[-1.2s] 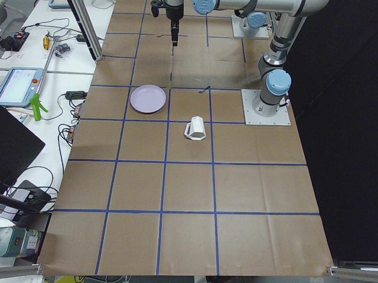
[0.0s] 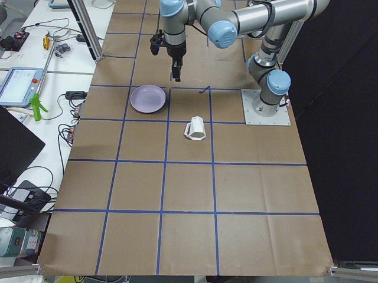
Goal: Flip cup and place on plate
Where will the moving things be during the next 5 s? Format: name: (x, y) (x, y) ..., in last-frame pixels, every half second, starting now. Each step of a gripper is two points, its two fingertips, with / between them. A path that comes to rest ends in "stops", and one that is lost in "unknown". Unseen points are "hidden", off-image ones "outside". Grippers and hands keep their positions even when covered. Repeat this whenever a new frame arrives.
white faceted cup: (196, 129) (196, 129) (195, 128) (195, 128) (194, 127) (192, 126) (185, 119) (173, 105) (161, 95) (150, 86) (149, 93)
black robot gripper: (178, 81)/(176, 78) (185, 116)/(184, 111) (191, 140)/(191, 134) (195, 133)/(196, 127) (196, 128)/(197, 123) (194, 125)/(195, 121) (187, 119)/(188, 116) (172, 109)/(172, 106) (161, 95)/(162, 93) (152, 81)/(153, 79) (151, 87)/(151, 85)

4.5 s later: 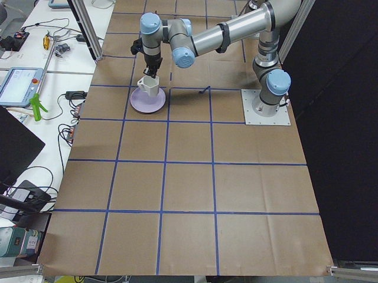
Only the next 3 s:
black robot gripper: (152, 80)/(152, 78) (151, 87)/(151, 85) (150, 87)/(151, 83) (158, 73)/(159, 69) (168, 58)/(168, 54) (175, 49)/(174, 46) (178, 45)/(178, 41)

